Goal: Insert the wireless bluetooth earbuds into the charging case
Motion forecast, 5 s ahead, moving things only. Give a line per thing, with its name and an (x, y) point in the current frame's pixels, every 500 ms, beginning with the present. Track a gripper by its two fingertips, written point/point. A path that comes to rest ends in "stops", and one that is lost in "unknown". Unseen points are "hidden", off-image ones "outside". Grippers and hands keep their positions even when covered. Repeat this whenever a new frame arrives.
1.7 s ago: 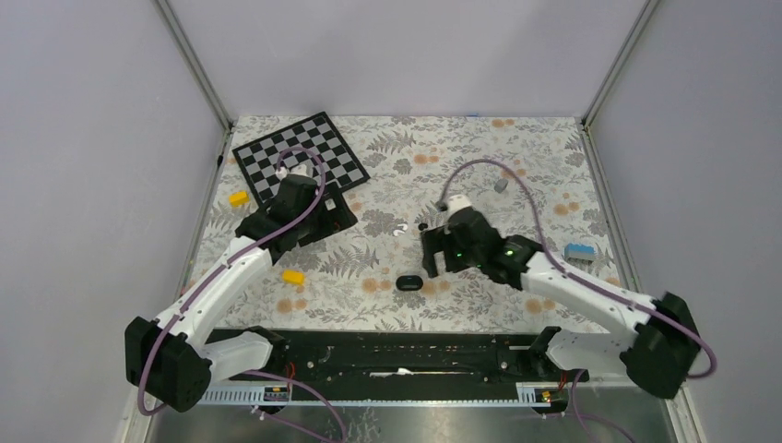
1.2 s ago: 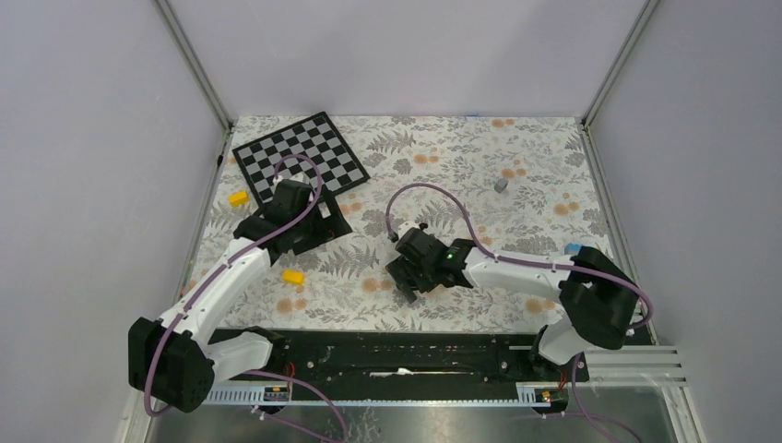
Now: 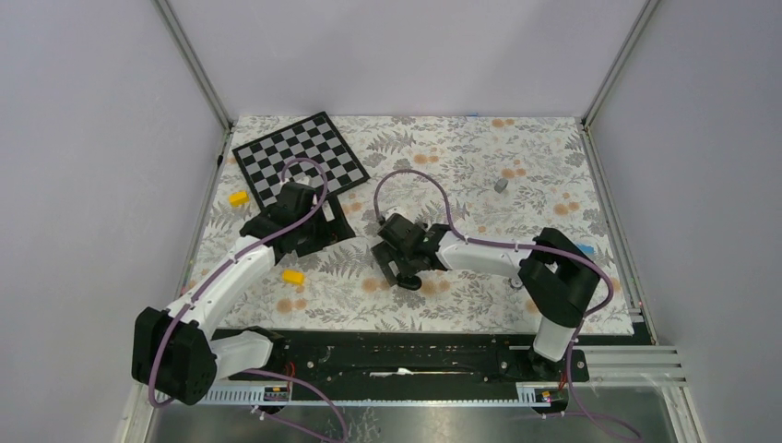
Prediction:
robot's left gripper: (323, 246)/(353, 234) (337, 249)/(367, 239) (346, 253)/(374, 241) (345, 253)/(374, 242) (348, 255)/(376, 245) (345, 261)/(372, 249) (337, 262)/(364, 250) (333, 265)/(360, 251) (324, 265)/(353, 251) (333, 260)/(359, 244) (331, 244)/(358, 228)
robot's right gripper: (393, 276)/(421, 259) (401, 275)/(433, 264) (416, 289)/(448, 277) (419, 290)/(451, 278) (420, 262)/(453, 257) (406, 262)/(436, 265) (413, 272)/(427, 269) (410, 253)/(423, 248) (419, 271)/(429, 267) (411, 287)/(432, 277) (404, 295)/(425, 277)

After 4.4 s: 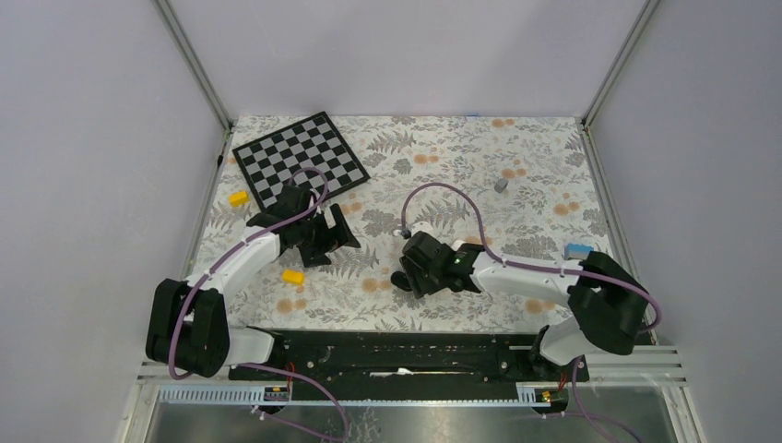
black charging case: (402, 281) hidden hidden hidden (411, 272) (419, 266) (416, 266) (415, 268) (416, 269) (417, 270) (418, 263)
robot's left gripper: (332, 261)/(359, 245) (332, 245)/(358, 229) (330, 246)/(357, 230) (340, 266)/(362, 248) (350, 255)/(373, 240) (360, 259)/(383, 244) (385, 263)/(403, 250) (402, 268)/(414, 259) (410, 269)/(415, 265) (414, 267)/(417, 265) (419, 260)/(421, 259)
robot's right gripper: (414, 289)/(432, 280) (403, 294)/(426, 275) (400, 289)/(415, 275) (399, 292)/(411, 283) (409, 277)/(422, 272) (412, 274)/(425, 272) (407, 273)/(420, 271) (406, 274)/(418, 272) (405, 275)/(417, 272) (407, 268)/(431, 262) (423, 258)/(434, 259)

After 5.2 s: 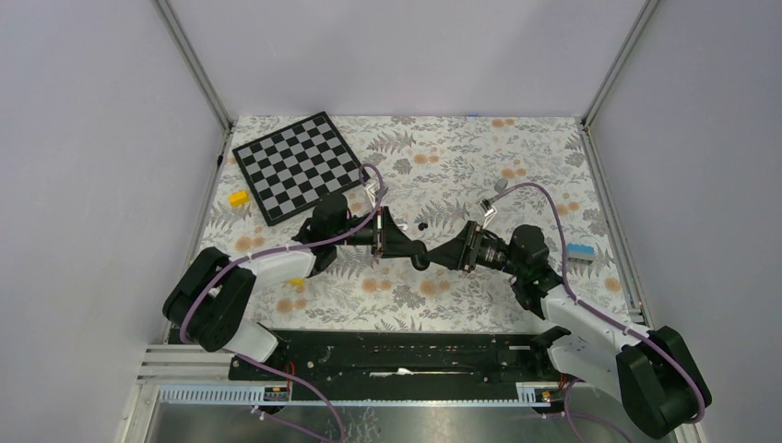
black charging case: (419, 256) (420, 255) (420, 251) (420, 250) (420, 250) (423, 248) (430, 245) stops
robot's left gripper: (420, 251)/(421, 250) (420, 249)/(421, 248) (421, 247)/(421, 245) (421, 246)/(421, 244) (420, 248)/(421, 245) (407, 240)/(417, 233) (399, 242)/(412, 233) (418, 247)/(427, 240) (426, 239)/(429, 235) stops

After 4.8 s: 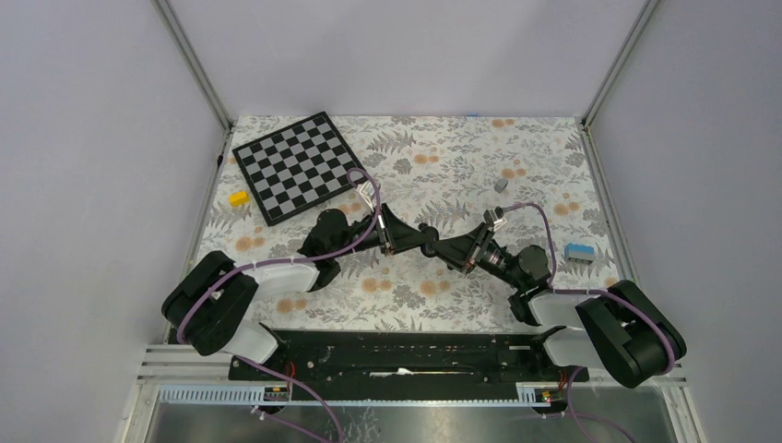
black charging case: (429, 242) (423, 245) (418, 247) (415, 256) stops
robot's left gripper: (428, 238)/(429, 236) (423, 245)/(424, 242) (417, 244)/(417, 242) (413, 253)/(414, 251) (406, 259)/(408, 257) stops
robot's right gripper: (431, 243)/(430, 246) (426, 248)/(425, 251) (425, 246)/(422, 257) (427, 247)/(425, 261) (425, 248)/(424, 262) (417, 249)/(423, 253) (417, 258)/(425, 263) (412, 260)/(418, 264) (413, 261)/(419, 265) (417, 261)/(425, 266) (415, 257)/(424, 260)

